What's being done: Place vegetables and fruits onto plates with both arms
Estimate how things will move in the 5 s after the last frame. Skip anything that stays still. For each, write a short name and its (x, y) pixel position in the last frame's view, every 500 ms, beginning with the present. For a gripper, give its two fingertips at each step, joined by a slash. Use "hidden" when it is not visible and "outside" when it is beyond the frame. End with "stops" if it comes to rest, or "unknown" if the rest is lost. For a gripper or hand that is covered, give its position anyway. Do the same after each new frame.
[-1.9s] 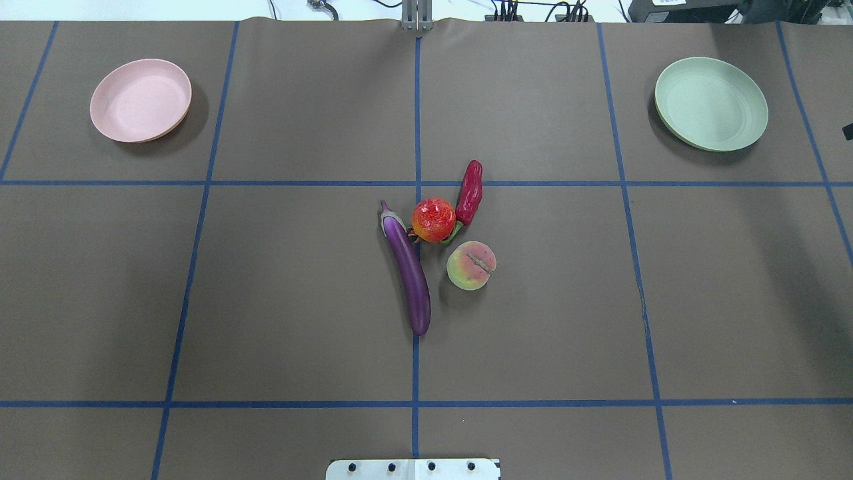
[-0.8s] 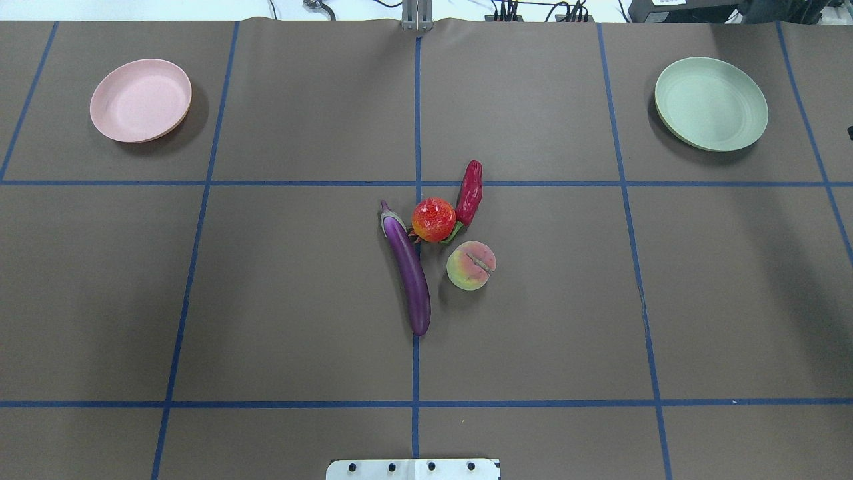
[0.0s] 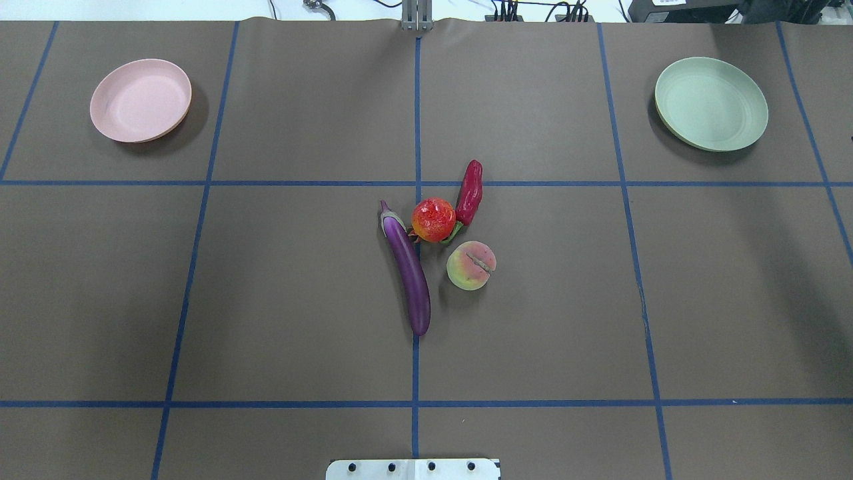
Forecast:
purple eggplant: (408, 268) (408, 268) (408, 268) (408, 268) (408, 268) (408, 268) (397, 255) (363, 212) (323, 187) (293, 172) (293, 169)
robot's left gripper: outside outside/(47, 171) (210, 214)/(265, 204) (345, 262)/(399, 250) (380, 277)/(431, 268) (388, 283)/(434, 275) (398, 286)/(428, 281) (375, 243)/(395, 238) (299, 191)/(320, 185) (291, 190)/(312, 184) (292, 188)/(312, 182)
robot's right gripper: outside (839, 152)/outside (815, 156)/(851, 166) (734, 159)/(772, 170) (638, 160)/(682, 172) (593, 169)/(639, 182) (563, 186)/(610, 198) (519, 208)/(567, 221) (474, 226)/(521, 242) (452, 236)/(498, 251) (448, 248)/(494, 261)

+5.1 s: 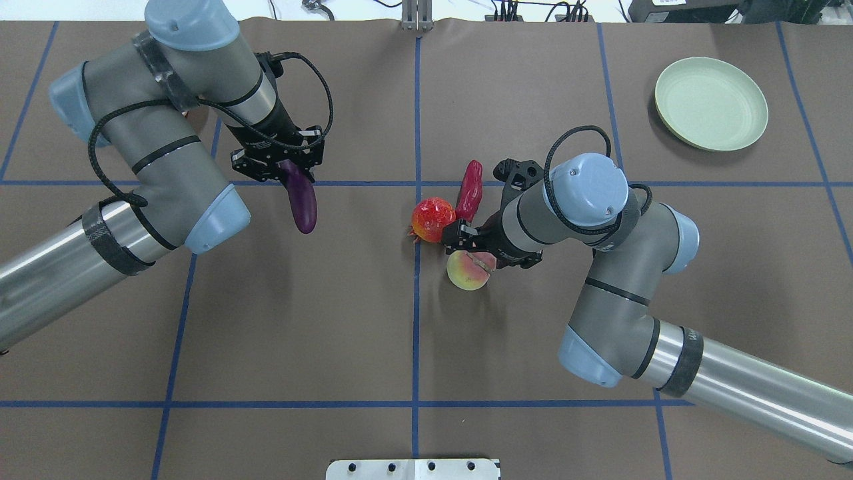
purple eggplant: (293, 168) (291, 161) (266, 132) (172, 88) (118, 86) (111, 86) (133, 79) (138, 83) stops
yellow-pink peach: (471, 265) (471, 265) (468, 265) (481, 242) (570, 150) (658, 97) (709, 87) (730, 92) (745, 99) stops
robot's left gripper: (291, 186)/(311, 180) (289, 178)/(309, 172) (272, 155)/(292, 148) (180, 107)/(201, 102) (112, 106)/(133, 101) (109, 109)/(129, 104) (103, 86)/(148, 76) (158, 76)/(204, 59) (253, 110)/(295, 90) (358, 141)/(397, 125) (413, 148)/(461, 143)
robot's right gripper: (449, 250)/(495, 263) (449, 249)/(496, 263) (449, 257)/(492, 269) (462, 236)/(501, 249) (546, 140)/(584, 159) (642, 86)/(681, 103) (692, 79)/(731, 92) (714, 82)/(754, 95) (702, 68)/(747, 85) (686, 64)/(731, 83) (664, 70)/(708, 95)

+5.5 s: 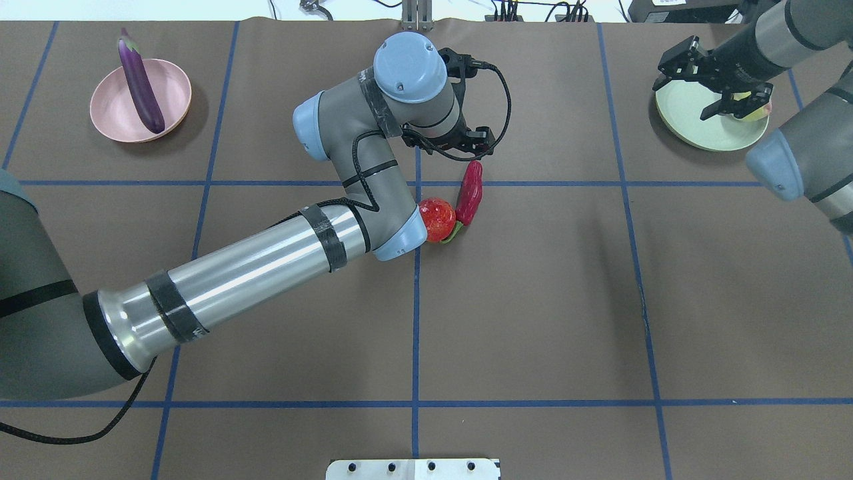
red chili pepper: (469, 196) (469, 196) (469, 196) (455, 165) (435, 122) (407, 80) (275, 46) (180, 40) (154, 59) (164, 92) (164, 92)
red pomegranate: (433, 220) (433, 220) (433, 220) (423, 216) (408, 211) (393, 207) (378, 217) stops
robot's left gripper: (434, 151)/(478, 157) (447, 170)/(490, 178) (451, 186)/(492, 195) (456, 195)/(490, 203) (469, 176)/(486, 178) (403, 88)/(420, 81) (269, 52)/(285, 43) (175, 47)/(192, 40) (153, 68)/(169, 61) (154, 82)/(175, 73) (157, 67)/(200, 47)
robot's right gripper: (655, 88)/(699, 115) (655, 95)/(698, 121) (646, 100)/(689, 128) (642, 101)/(684, 131) (638, 102)/(681, 132) (583, 129)/(627, 158) (505, 155)/(550, 180) (429, 166)/(473, 192) (398, 183)/(442, 208) (372, 197)/(417, 220) (362, 204)/(406, 227)

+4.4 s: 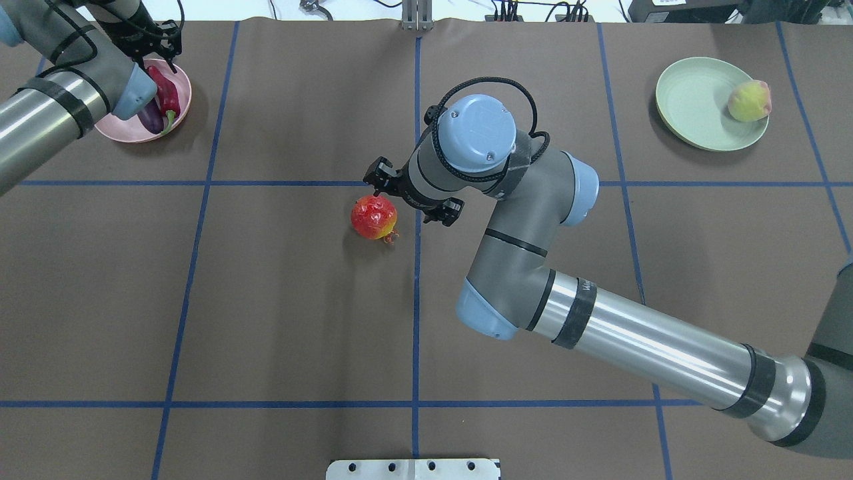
red pomegranate: (375, 217) (375, 217) (375, 217) (375, 217) (374, 218) (371, 218) (415, 184) (529, 134) (665, 96) (714, 106) (719, 124)
robot's left gripper: (153, 80)/(174, 71) (149, 75)/(191, 55) (162, 63)/(207, 41) (139, 81)/(187, 57) (137, 83)/(186, 58) (137, 79)/(187, 54) (122, 86)/(176, 62) (76, 121)/(134, 108) (72, 126)/(130, 114) (72, 126)/(131, 115) (64, 127)/(123, 117)
robot's right gripper: (379, 194)/(424, 218) (363, 202)/(407, 225) (361, 206)/(404, 228) (354, 200)/(396, 225) (357, 202)/(398, 227) (357, 205)/(394, 227) (378, 176)/(414, 198) (519, 120)/(555, 134) (651, 88)/(691, 96) (695, 102)/(736, 108) (698, 112)/(745, 119)

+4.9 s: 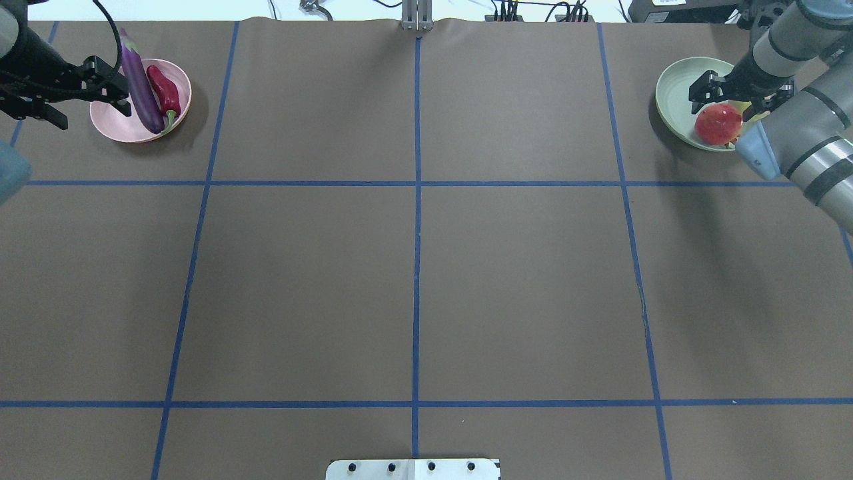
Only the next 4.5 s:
robot's left gripper: (67, 125)/(126, 115) (28, 151)/(89, 151) outside/(31, 195) outside outside outside outside outside outside outside
robot's right gripper: (696, 112)/(743, 119) (749, 125)/(797, 136) (826, 151)/outside outside outside outside outside outside outside outside

